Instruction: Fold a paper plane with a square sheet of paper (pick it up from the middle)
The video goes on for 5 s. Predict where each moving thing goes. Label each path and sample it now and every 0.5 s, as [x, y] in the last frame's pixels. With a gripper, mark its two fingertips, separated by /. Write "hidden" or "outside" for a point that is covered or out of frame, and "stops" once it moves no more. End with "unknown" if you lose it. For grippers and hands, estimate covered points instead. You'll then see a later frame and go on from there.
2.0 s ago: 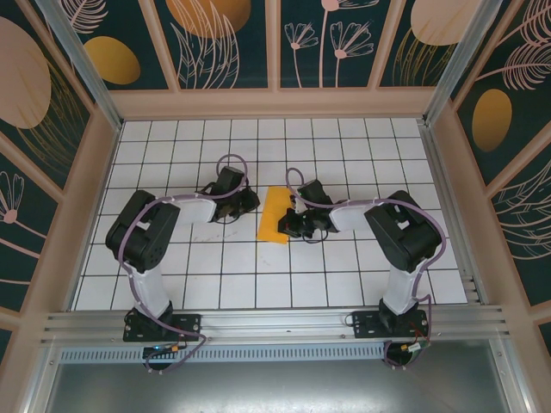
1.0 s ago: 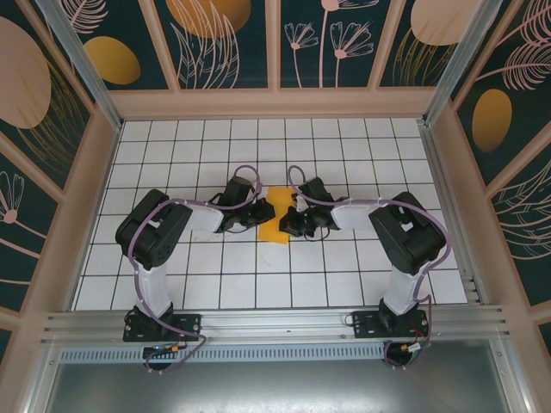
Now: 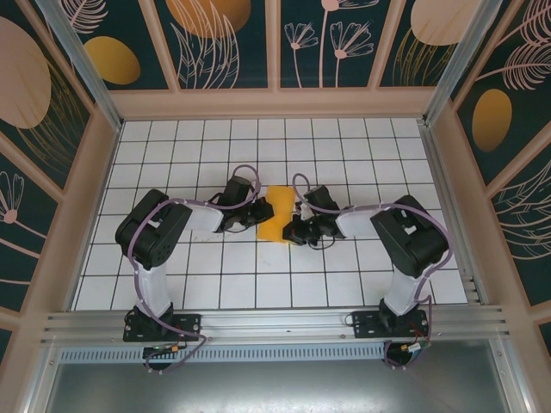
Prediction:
robot's left gripper: [272, 213]/[273, 213] [272, 213]/[273, 213] [271, 214]/[272, 213] [271, 214]/[272, 213] [270, 214]/[272, 213] [269, 214]/[271, 213] [268, 214]/[271, 213] [268, 213]/[271, 212] [266, 208]/[271, 206] stops
robot's right gripper: [282, 239]/[283, 239] [290, 230]/[293, 231] [291, 218]/[298, 222] [287, 214]/[295, 219] [283, 216]/[291, 222] [281, 215]/[288, 220] [280, 215]/[284, 218] [279, 215]/[283, 218] [282, 217]/[283, 217] [281, 215]/[284, 217] [278, 210]/[282, 214]

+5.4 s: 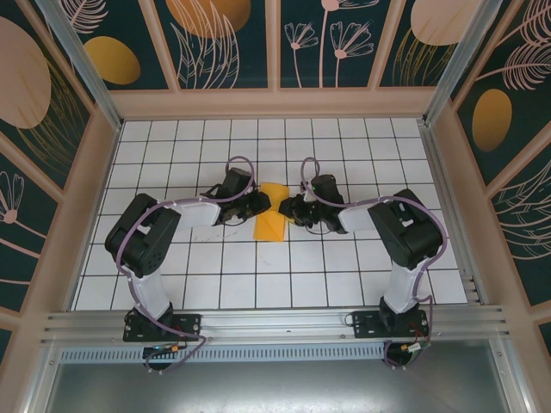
orange sheet of paper: [271, 213] [271, 213] [271, 213] [271, 213] [270, 213] [281, 189] [303, 189] [299, 196] [288, 203] [278, 209] [275, 212]
robot's left gripper: [263, 206]/[268, 204] [261, 207]/[266, 205] [261, 211]/[265, 209] [261, 211]/[266, 209] [261, 210]/[266, 208] [244, 189]/[253, 185] [207, 199]/[220, 190] [181, 205]/[193, 192] [219, 201]/[232, 192] [257, 198]/[267, 193] [267, 197]/[275, 193]
robot's right gripper: [277, 210]/[282, 214] [278, 213]/[285, 219] [281, 208]/[290, 214] [278, 213]/[286, 219] [275, 213]/[279, 216] [281, 200]/[282, 200] [307, 184]/[308, 184] [260, 217]/[274, 213] [280, 213]/[283, 214] [282, 225]/[285, 228] [275, 226]/[279, 230]

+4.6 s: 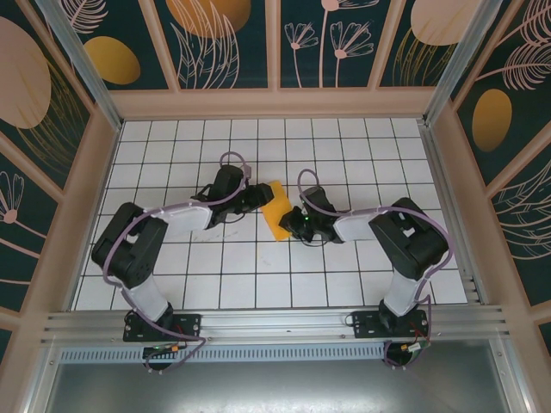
robot's left gripper: [262, 199]/[272, 194] [265, 197]/[274, 193] [261, 200]/[270, 197] [260, 198]/[271, 195] [253, 201]/[265, 198] [251, 209]/[263, 207] [258, 222]/[274, 227] [264, 237]/[283, 250] [268, 237]/[283, 250] [276, 240]/[277, 240] [270, 234]/[287, 248]
robot's right gripper: [281, 225]/[284, 228] [277, 222]/[283, 228] [286, 206]/[296, 212] [277, 204]/[285, 209] [281, 205]/[282, 206] [284, 214]/[285, 215] [275, 199]/[279, 202] [273, 204]/[277, 207] [274, 206]/[278, 209] [279, 206]/[283, 209] [275, 202]/[278, 205]

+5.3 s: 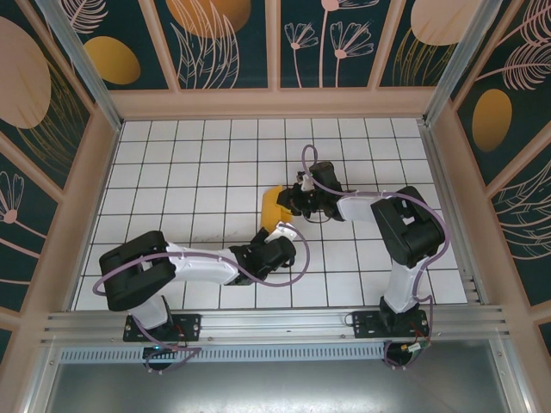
orange sheet of paper: [277, 215] [279, 217] [286, 217] [288, 218] [288, 220] stops
robot's left gripper: [269, 232]/[281, 243] [278, 234]/[279, 235] [289, 235]/[289, 235] [292, 237]/[292, 237] [290, 237]/[291, 237] [287, 241]/[288, 242] [282, 236]/[284, 237] [280, 233]/[283, 234] stops
robot's right gripper: [275, 202]/[278, 205] [280, 207]/[284, 210] [296, 197]/[303, 202] [300, 197]/[302, 199] [293, 201]/[294, 202] [293, 209]/[294, 210] stops

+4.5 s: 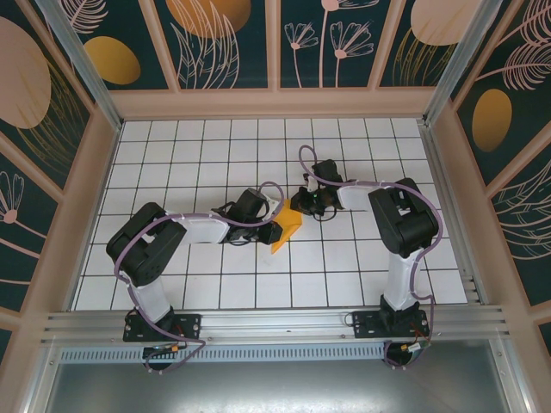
robot's right gripper: [291, 208]/[293, 208] [291, 208]/[293, 208] [291, 208]/[293, 208] [291, 208]/[293, 208] [291, 208]/[293, 208] [297, 194]/[300, 195] [288, 241]/[288, 241] [278, 246]/[278, 246] stops

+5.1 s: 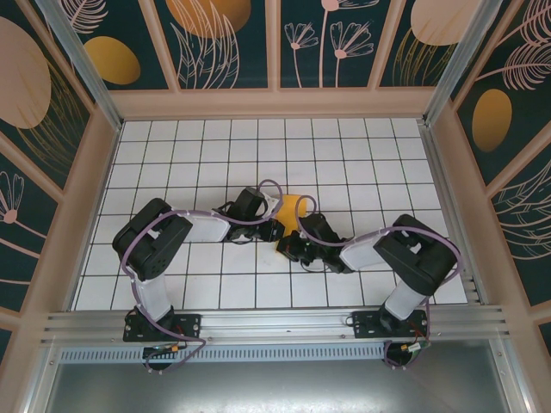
robot's right gripper: [277, 248]/[277, 248] [282, 242]/[282, 242] [286, 239]/[287, 240] [287, 243]/[287, 243] [289, 234]/[289, 235] [291, 237]/[291, 238] [294, 226]/[295, 226] [299, 224]/[300, 224] [301, 223]/[301, 223] [300, 208]/[301, 208] [298, 209]/[299, 210]

